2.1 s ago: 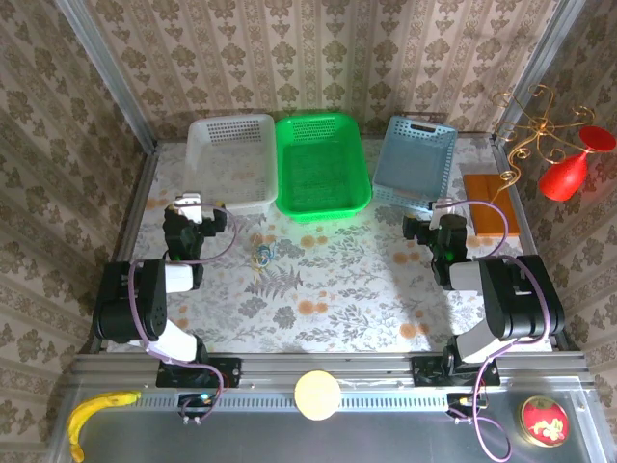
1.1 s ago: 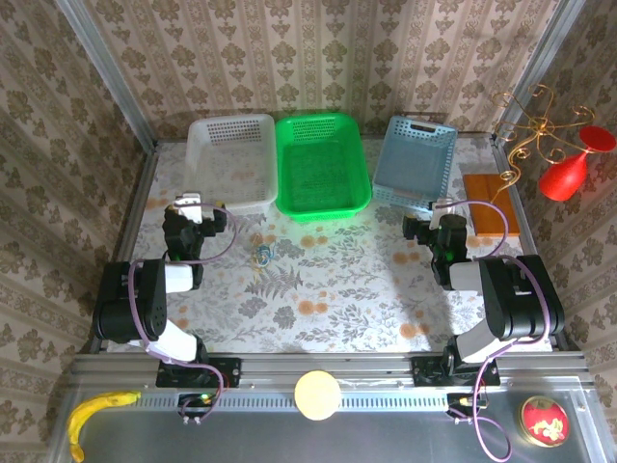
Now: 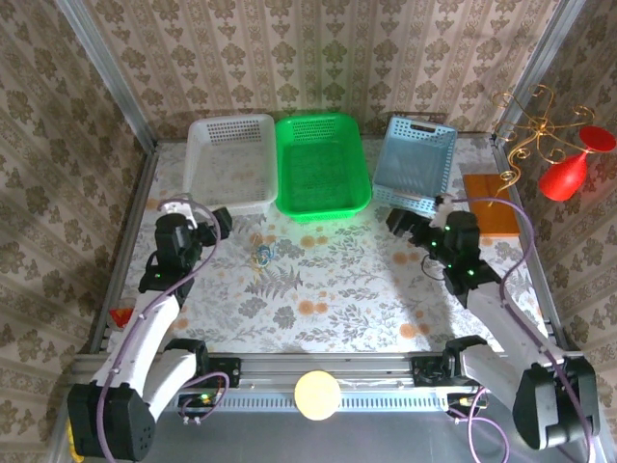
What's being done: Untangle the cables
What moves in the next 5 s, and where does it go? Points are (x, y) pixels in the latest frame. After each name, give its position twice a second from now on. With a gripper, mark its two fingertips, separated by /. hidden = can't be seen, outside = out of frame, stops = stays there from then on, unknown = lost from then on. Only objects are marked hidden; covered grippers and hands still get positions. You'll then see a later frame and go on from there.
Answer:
white plastic basket: (231, 164) (231, 164) (231, 164) (231, 164) (231, 164) (231, 164) (231, 164) (225, 168) (217, 173) stops
blue plastic basket: (415, 164) (415, 164) (415, 164) (411, 169) (406, 177) stops
robot's left gripper: (187, 220)/(220, 210) (214, 229)/(246, 222) (217, 222)/(249, 215) (220, 216)/(251, 209) (220, 202)/(252, 194) (228, 204)/(257, 195) (202, 180)/(230, 166) (194, 195)/(222, 181) (193, 180)/(221, 166) (239, 242)/(269, 237) (248, 248)/(278, 243)
robot's right gripper: (392, 211)/(416, 219) (363, 183)/(394, 192) (363, 160)/(393, 170) (345, 175)/(373, 183) (346, 183)/(375, 189) (349, 194)/(379, 197) (334, 219)/(366, 218) (346, 220)/(381, 220) (343, 227)/(376, 226) (336, 238)/(365, 236) (336, 239)/(364, 239)

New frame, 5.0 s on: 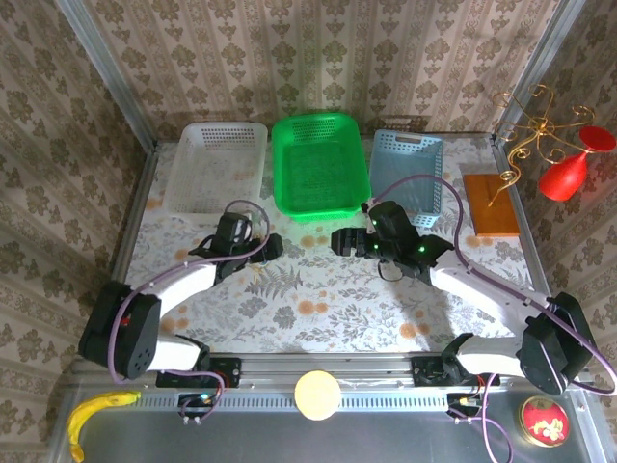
white cable: (264, 253) (286, 258) (288, 257) (295, 260) (306, 265) stops
yellow cable: (257, 258) (275, 262) (278, 260) (285, 261) (295, 262) stops
blue cable: (265, 258) (283, 265) (285, 264) (290, 267) (298, 270) stops
robot's left gripper: (248, 248)/(277, 243) (295, 240)/(323, 242) (262, 230)/(289, 226) (271, 249)/(296, 242) (307, 237)/(330, 236) (265, 224)/(291, 219) (254, 225)/(280, 218) stops
robot's right gripper: (336, 239)/(364, 239) (347, 233)/(376, 234) (333, 248)/(357, 247) (326, 255)/(349, 255) (347, 245)/(369, 249) (326, 264)/(343, 268) (305, 268)/(324, 275) (301, 273)/(320, 282) (307, 265)/(323, 274) (312, 252)/(324, 261) (313, 246)/(323, 256)

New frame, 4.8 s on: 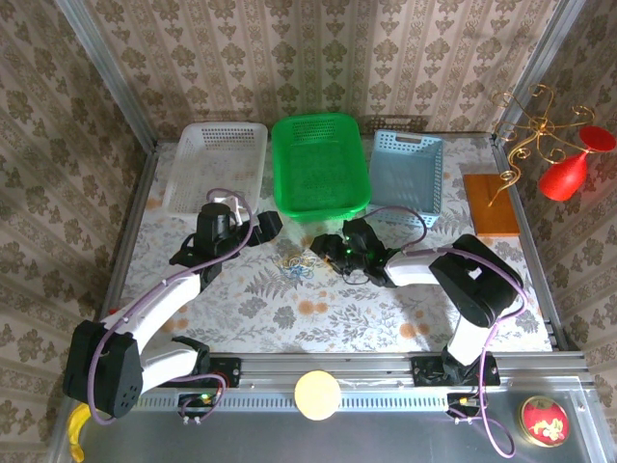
white cable: (307, 261) (307, 259) (307, 257) (307, 255) (308, 252) (309, 249) stops
yellow cable: (295, 262) (296, 262) (297, 262) (298, 261) (301, 257) (305, 253) stops
blue cable: (298, 270) (298, 269) (298, 269) (300, 268) (305, 262) (310, 257) stops
robot's left gripper: (251, 225)/(277, 217) (251, 225)/(277, 217) (251, 225)/(278, 218) (251, 235)/(277, 227) (263, 250)/(289, 245) (263, 247)/(290, 242) (278, 239)/(293, 234) (286, 241)/(295, 239) (291, 242)/(299, 240) (296, 238)/(303, 236) (301, 233)/(301, 233)
robot's right gripper: (313, 247)/(323, 257) (315, 249)/(323, 259) (320, 252)/(321, 253) (312, 234)/(313, 234) stops

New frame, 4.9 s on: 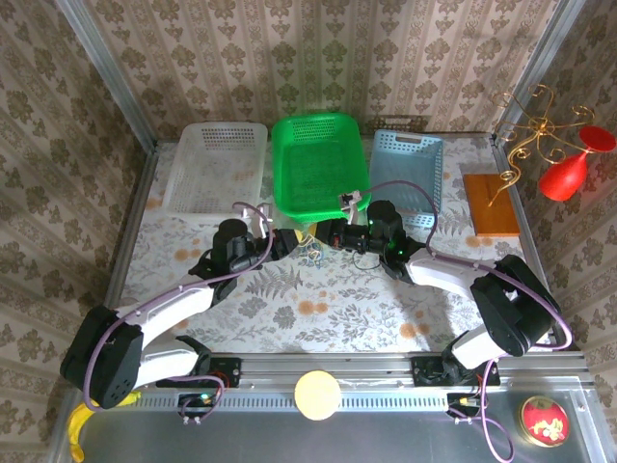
white cable: (309, 246) (309, 247) (305, 243) (302, 241) (302, 243) (302, 240) (303, 238) (305, 236) (306, 230) (306, 221) (317, 214)
yellow cable: (308, 252) (308, 253) (304, 263) (301, 271) (302, 270) (302, 270) (303, 269) (303, 270) (303, 269) (303, 268) (315, 258)
blue cable: (311, 255) (310, 255) (306, 263) (303, 270) (303, 270) (303, 270) (303, 269) (303, 270) hidden hidden hidden
robot's left gripper: (300, 234)/(301, 234) (301, 230)/(301, 230) (299, 214)/(299, 214) (294, 212)/(294, 212) (295, 215)/(296, 215) (297, 216)/(297, 216) (276, 232)/(300, 235) (271, 253)/(298, 258) (291, 246)/(314, 251) (298, 256)/(309, 258) (294, 258)/(310, 262)
robot's right gripper: (310, 230)/(311, 230) (312, 233)/(312, 233) (307, 243)/(314, 247) (319, 226)/(329, 228) (305, 218)/(316, 220) (304, 219)/(305, 219) (310, 205)/(311, 205) (315, 203)/(315, 203) (316, 202)/(316, 202) (318, 163)/(318, 163) (348, 95)/(349, 95)

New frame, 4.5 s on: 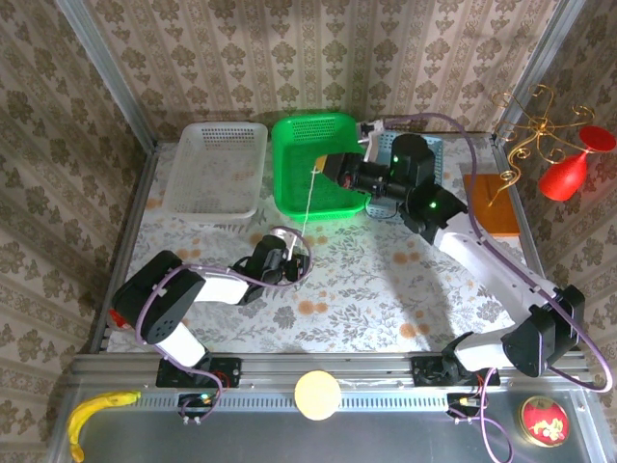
white cable: (306, 221) (317, 214) (329, 208) (344, 212) (360, 243) (366, 261) (365, 267) (362, 267) (352, 270) (343, 273) (341, 272)
yellow cable: (303, 268) (315, 258) (327, 248) (338, 242) (341, 243) (340, 244) (338, 244) (335, 242) (320, 244) (306, 245) (303, 242)
blue cable: hidden hidden hidden (339, 246) (343, 247) (343, 248) (342, 248) (339, 247) (322, 252) (303, 257) (298, 254)
robot's left gripper: (298, 256)/(308, 259) (294, 258)/(310, 262) (292, 259)/(310, 263) (284, 249)/(301, 252) (296, 247)/(313, 249) (314, 229)/(330, 231) (321, 227)/(333, 228) (327, 229)/(327, 229) (313, 214)/(313, 214) (307, 221)/(307, 221) (306, 220)/(306, 220)
robot's right gripper: (318, 162)/(319, 163) (349, 94)/(349, 94) (352, 97)/(353, 97) (352, 174)/(352, 174) (374, 225)/(375, 225) (379, 254)/(379, 254) (375, 261)/(375, 261) (361, 257)/(362, 257) (342, 244)/(357, 246) (312, 253)/(329, 250) (298, 250)/(315, 245)

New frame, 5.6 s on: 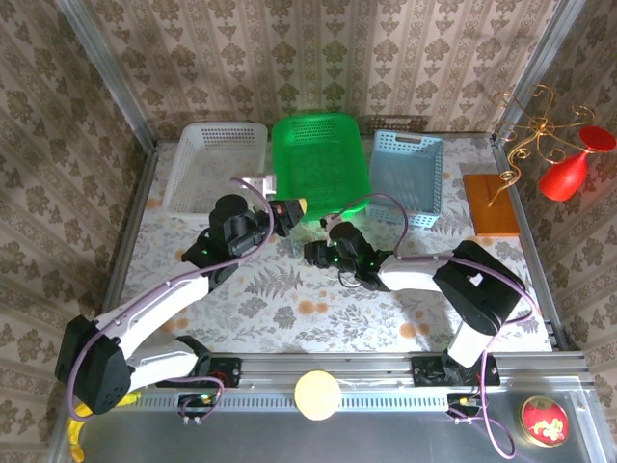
yellow cable: (302, 228) (304, 220) (307, 212) (283, 203) (227, 181) (207, 180) (213, 191) stops
robot's left gripper: (304, 202)/(304, 202) (295, 181)/(296, 181) (291, 183)/(292, 183) (276, 178)/(276, 178) (199, 149)/(200, 148) (185, 151)/(205, 141) (218, 172)/(247, 167) (265, 242)/(289, 239) (280, 250)/(297, 247) (285, 251)/(298, 248) (291, 246)/(297, 245)
robot's right gripper: (307, 247)/(316, 246) (312, 260)/(327, 258) (317, 251)/(335, 247) (328, 243)/(347, 240) (330, 245)/(349, 243) (328, 253)/(346, 251) (319, 258)/(336, 255) (310, 252)/(320, 250) (317, 259)/(323, 258) stops

